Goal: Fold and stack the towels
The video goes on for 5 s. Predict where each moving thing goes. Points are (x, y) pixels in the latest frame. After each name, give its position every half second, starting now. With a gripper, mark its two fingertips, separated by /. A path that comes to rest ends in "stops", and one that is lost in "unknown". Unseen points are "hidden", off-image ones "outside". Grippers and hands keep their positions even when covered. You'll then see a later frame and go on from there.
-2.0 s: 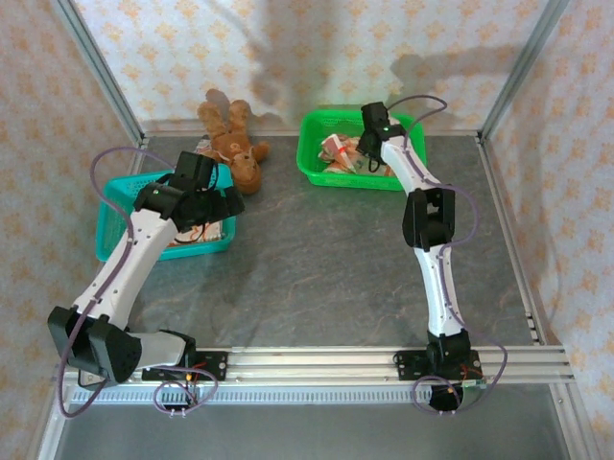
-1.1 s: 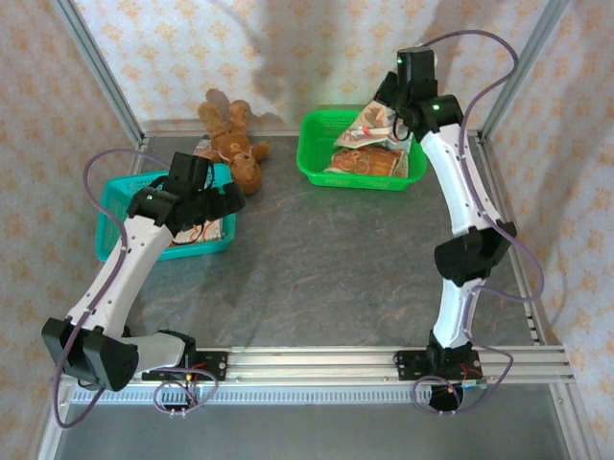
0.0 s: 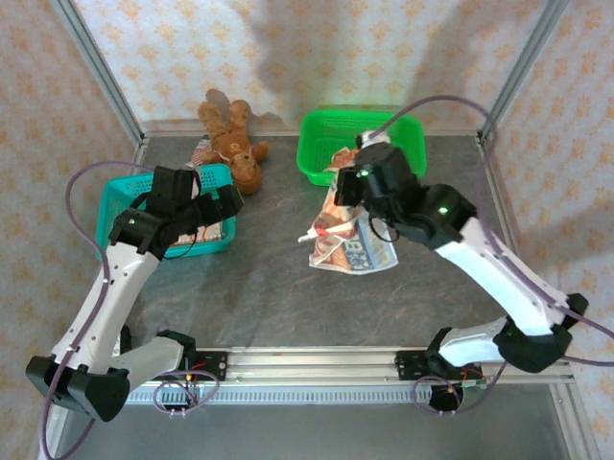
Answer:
striped RABBIT towel: (351, 230) (333, 224) (324, 243) (312, 248) (303, 238) stops
robot's left gripper: (200, 213)/(234, 199) (198, 214)/(232, 200) (193, 203)/(228, 188) (194, 215)/(229, 201) (212, 258)/(243, 245) (268, 288)/(283, 285) (278, 294)/(291, 292) (257, 292)/(269, 291) (267, 290)/(279, 288) (272, 292)/(276, 292) (273, 292)/(276, 291)
robot's right gripper: (344, 173)/(344, 173) (322, 187)/(322, 187) (338, 201)/(339, 201) (299, 175)/(302, 175) (297, 184)/(312, 185) (348, 231)/(360, 231) (350, 236)/(361, 236) (347, 242)/(358, 242) (344, 254)/(354, 254) (342, 254)/(353, 254) (342, 259)/(353, 259)

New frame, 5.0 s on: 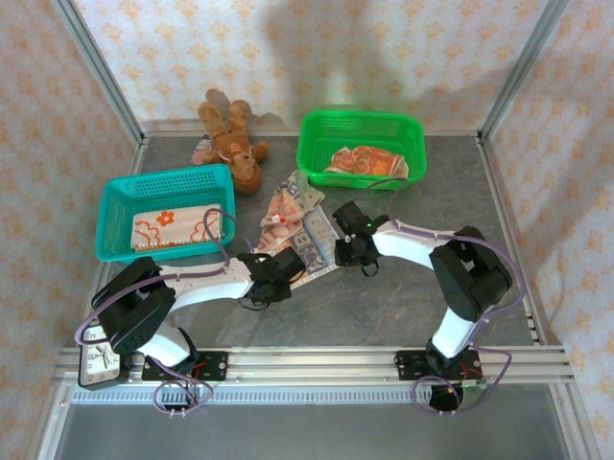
striped RABBIT towel: (299, 236) (298, 232) (306, 213) (314, 194) (322, 174) (341, 193) (311, 223) (305, 227) (305, 235) (306, 243) (306, 251)
robot's left gripper: (273, 292)/(276, 291) (274, 281)/(274, 281) (259, 177)/(259, 177) (261, 139)/(261, 139) (264, 132)/(264, 132) (259, 145)/(259, 145) (261, 141)/(261, 141) (269, 169)/(269, 169) (262, 209)/(262, 209) (270, 235)/(270, 235) (265, 235)/(265, 235)
robot's right gripper: (342, 259)/(353, 259) (346, 256)/(346, 256) (360, 168)/(360, 168) (375, 124)/(375, 124) (382, 115)/(382, 115) (413, 131)/(413, 131) (376, 145)/(377, 146) (348, 164)/(349, 164) (346, 206)/(346, 206) (350, 227)/(350, 227) (352, 237)/(352, 237)

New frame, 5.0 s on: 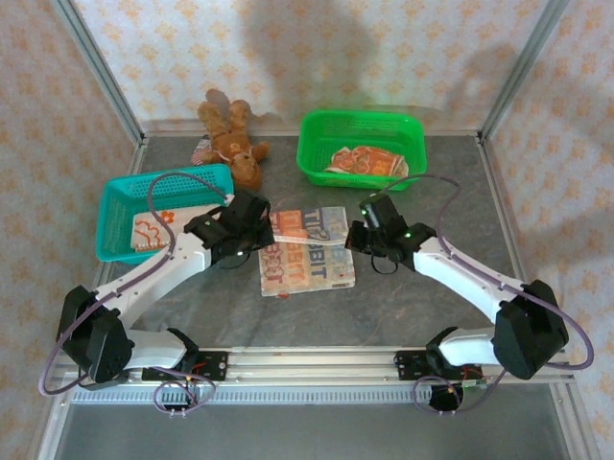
striped RABBIT towel: (306, 251) (305, 252) (304, 255) (305, 256) (305, 257) (306, 259) (307, 261) (314, 266) (323, 274) stops
robot's left gripper: (265, 235)/(265, 235) (263, 265)/(263, 265) (268, 286)/(268, 286) (269, 272)/(269, 272) (266, 273)/(266, 273) (256, 296)/(278, 289) (276, 259)/(278, 258) (294, 270)/(296, 269) (282, 253)/(288, 252) (272, 239)/(282, 237) (271, 238)/(280, 237)
robot's right gripper: (351, 238)/(352, 238) (350, 261)/(351, 261) (351, 281)/(352, 281) (352, 269)/(352, 269) (354, 266)/(354, 266) (349, 285)/(362, 287) (334, 255)/(335, 255) (350, 269)/(350, 269) (360, 249)/(365, 250) (360, 233)/(368, 234) (358, 232)/(366, 234)

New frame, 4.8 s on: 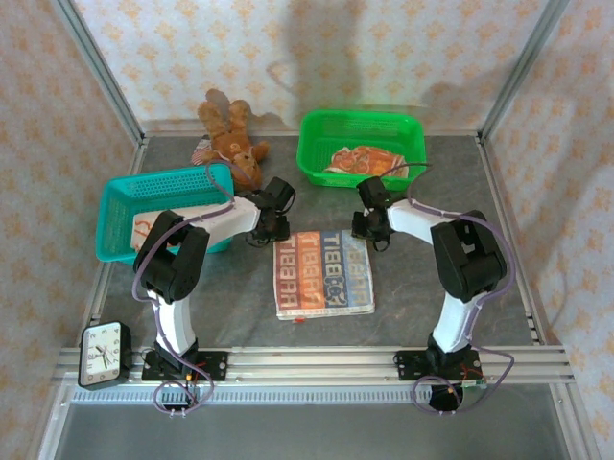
striped RABBIT towel: (323, 274) (322, 274) (321, 270) (319, 274) (317, 279) (317, 280) (318, 280) (317, 280) (317, 283) (319, 287) (320, 288)
robot's left gripper: (270, 236)/(280, 235) (273, 238)/(279, 237) (278, 231)/(278, 231) (273, 226)/(273, 226) (259, 261)/(281, 261) (259, 273)/(275, 271) (263, 283)/(273, 282) (267, 280)/(267, 280) (272, 281)/(272, 281) (272, 302)/(272, 302) (262, 306)/(281, 302)
robot's right gripper: (358, 233)/(366, 234) (358, 232)/(365, 233) (360, 228)/(360, 228) (366, 228)/(366, 228) (357, 266)/(372, 268) (359, 269)/(371, 271) (356, 280)/(365, 282) (361, 282)/(362, 282) (366, 272)/(366, 272) (372, 288)/(372, 288) (365, 294)/(379, 297)

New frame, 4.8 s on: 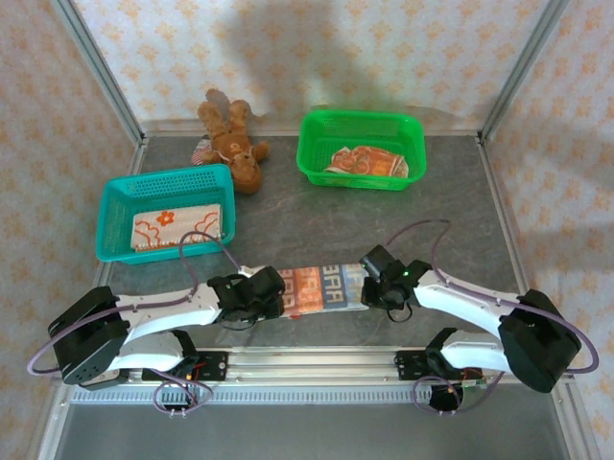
striped RABBIT towel: (320, 289) (318, 286) (316, 284) (284, 256) (232, 212) (219, 203) (216, 206) (207, 206) (176, 204) (200, 183) (222, 191)
robot's left gripper: (266, 309)/(278, 307) (263, 297)/(281, 293) (275, 293)/(275, 293) (268, 244)/(268, 244) (220, 196)/(220, 196) (196, 183)/(196, 183) (174, 195)/(174, 195) (161, 198)/(161, 198) (155, 192)/(155, 192) (174, 165)/(174, 165) (214, 171)/(214, 171)
robot's right gripper: (367, 298)/(375, 299) (361, 280)/(379, 283) (361, 274)/(383, 278) (354, 251)/(388, 259) (351, 250)/(385, 258) (348, 250)/(382, 256) (345, 250)/(379, 255) (340, 247)/(375, 250) stops

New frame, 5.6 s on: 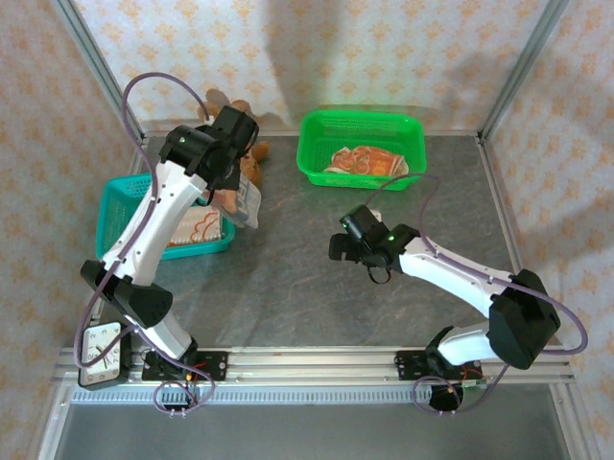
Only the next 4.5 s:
striped RABBIT towel: (230, 196) (218, 203) (207, 210) (199, 211) (194, 213) (190, 217) (188, 216) (186, 215) (182, 221) (180, 225)
robot's left gripper: (211, 175)/(211, 175) (173, 194)/(173, 194) (171, 209)/(171, 209) (167, 207)/(168, 207) (161, 205)/(162, 205) (161, 203)/(161, 203) (158, 200)/(158, 200) (156, 198)/(156, 198) (155, 201)/(166, 206) (146, 195)/(182, 204)
robot's right gripper: (338, 248)/(373, 252) (338, 249)/(373, 252) (339, 249)/(373, 252) (340, 250)/(374, 253) (340, 251)/(374, 254) (340, 251)/(374, 254) (340, 252)/(374, 255) (339, 253)/(373, 256) (338, 253)/(373, 256) (338, 210)/(373, 215)

